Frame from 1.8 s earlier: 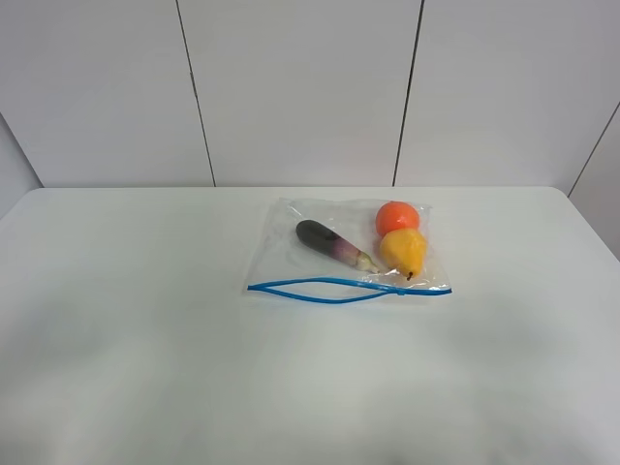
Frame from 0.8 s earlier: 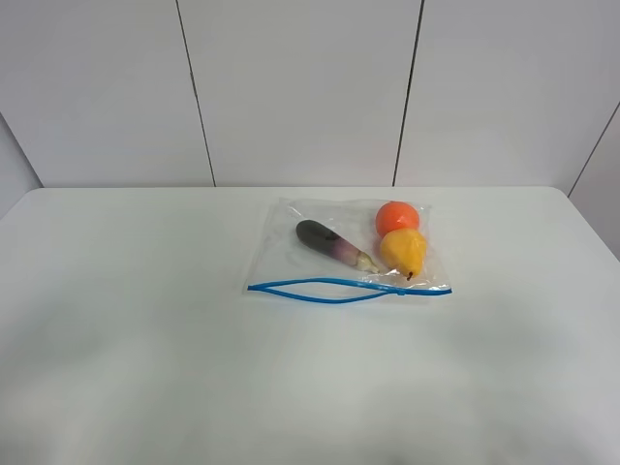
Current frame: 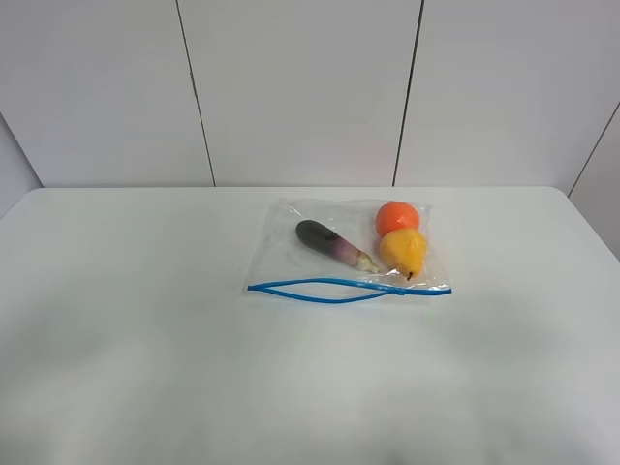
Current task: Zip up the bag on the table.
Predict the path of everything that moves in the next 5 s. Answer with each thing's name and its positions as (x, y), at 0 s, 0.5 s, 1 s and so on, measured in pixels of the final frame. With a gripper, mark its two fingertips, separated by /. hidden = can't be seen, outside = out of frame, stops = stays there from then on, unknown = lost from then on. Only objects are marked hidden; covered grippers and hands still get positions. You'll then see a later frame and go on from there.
right gripper: outside outside (513, 203)/(590, 223) (489, 223)/(555, 244) (453, 252)/(506, 276) (437, 270)/(484, 297) (422, 277)/(460, 305) (425, 279)/(456, 301) (428, 280)/(454, 299) (430, 284)/(450, 299) (432, 290)/(445, 301)

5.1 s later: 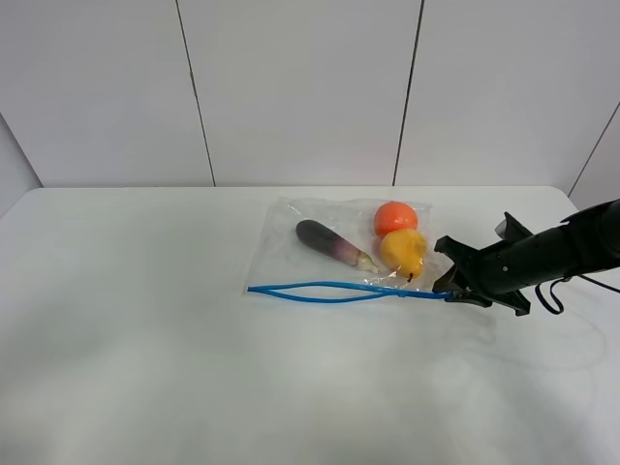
clear zip bag with blue zipper: (348, 251) (347, 249) (344, 246) (342, 243) (339, 239) (341, 235) stops
purple eggplant: (334, 245) (333, 244) (332, 242) (330, 240) (315, 238) (314, 236) (313, 235) (315, 234) stops
yellow pear: (403, 253) (400, 251) (395, 249) (390, 246) (361, 241) (353, 240) (348, 237) (350, 235) (352, 233) stops
orange: (395, 221) (394, 220) (391, 219) (388, 218) (383, 217) (389, 219) (388, 217) (390, 218) (393, 218) stops
right gripper: (432, 291)/(445, 300) (434, 287)/(440, 293) (429, 278)/(434, 283) (425, 270)/(429, 274) (422, 253)/(425, 257) (421, 239)/(424, 243) (417, 231)/(420, 235) (418, 224)/(421, 228) (420, 217)/(423, 222) (421, 211)/(424, 216) (421, 211)/(424, 216)

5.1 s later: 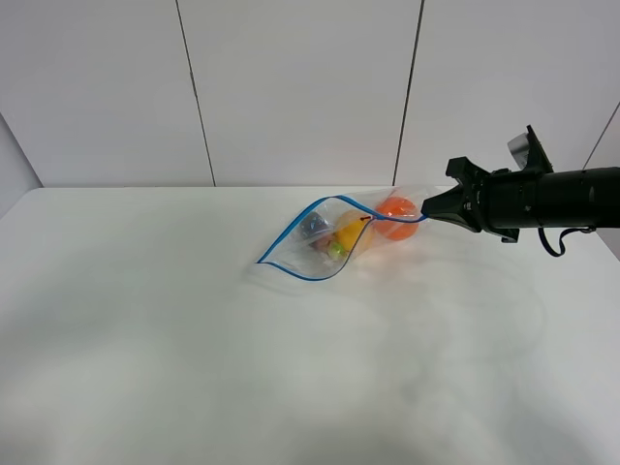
left gripper: outside outside (18, 145)/(19, 166) (68, 159)/(67, 178) (179, 190)/(174, 209) (227, 198)/(266, 246) (266, 215)/(306, 259) (328, 210)/(364, 250) (369, 210)/(401, 244) (384, 211)/(413, 242) (382, 209)/(406, 238)

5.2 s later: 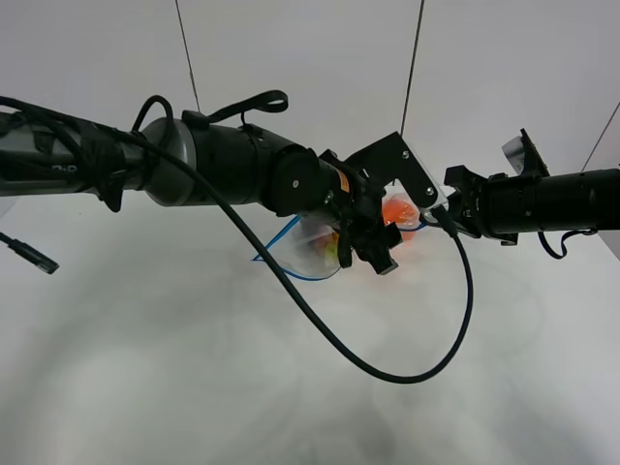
clear zip bag with blue zipper: (339, 233) (339, 233) (339, 233) (339, 234) (339, 235) (339, 235) (339, 235) (339, 235) (339, 232) (345, 226) (349, 224)
left gripper: (379, 208)/(400, 235) (380, 210)/(401, 236) (381, 211)/(401, 236) (382, 216)/(397, 233) (383, 221)/(392, 231) (385, 226)/(389, 230) (385, 226)/(388, 230) (383, 224)/(387, 228) (372, 218)/(376, 222) (355, 215)/(359, 219) (332, 210)/(336, 213)
right gripper: (419, 219)/(422, 224) (419, 220)/(422, 225) (419, 221)/(422, 226) (419, 221)/(422, 226) (419, 221)/(422, 226) (419, 222)/(422, 227) (419, 222)/(422, 227) (419, 221)/(422, 226) (419, 219)/(422, 224) (435, 214)/(438, 218) (438, 214)/(441, 218)

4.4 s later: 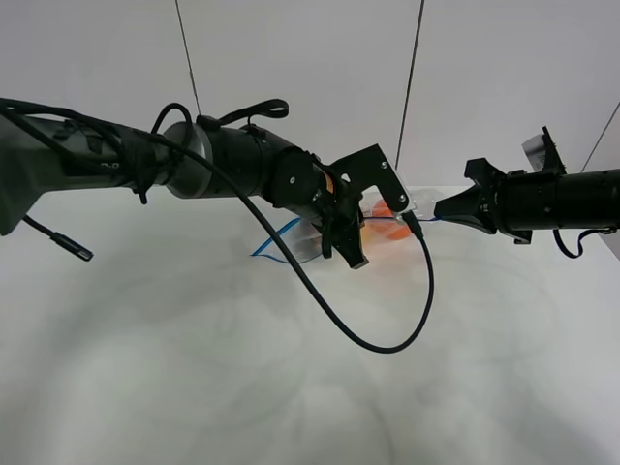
clear zip bag with blue zipper: (344, 227) (348, 224) (353, 222) (356, 219) (360, 218) stops
purple eggplant: (320, 229) (321, 225) (322, 221) (323, 218) stops
left gripper: (359, 216)/(363, 220) (337, 211)/(340, 214) (314, 206)/(317, 209) (291, 200)/(294, 203) (276, 195)/(279, 198) (270, 195)/(273, 198) (266, 195)/(268, 198) (263, 195)/(266, 199) (260, 196)/(263, 200) (217, 185)/(209, 197) (162, 167)/(141, 187)
right gripper: (434, 214)/(437, 218) (437, 214)/(440, 218) (441, 213)/(444, 217) (443, 213)/(446, 217) (443, 213)/(446, 217) (445, 213)/(448, 217) (446, 213)/(448, 217) (447, 214)/(450, 218) stops

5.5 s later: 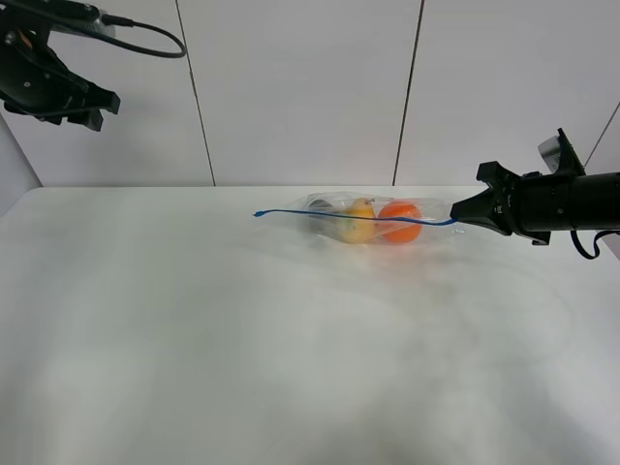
left gripper: (118, 105)/(100, 126) (41, 34)/(26, 62) outside outside outside outside outside outside outside outside outside

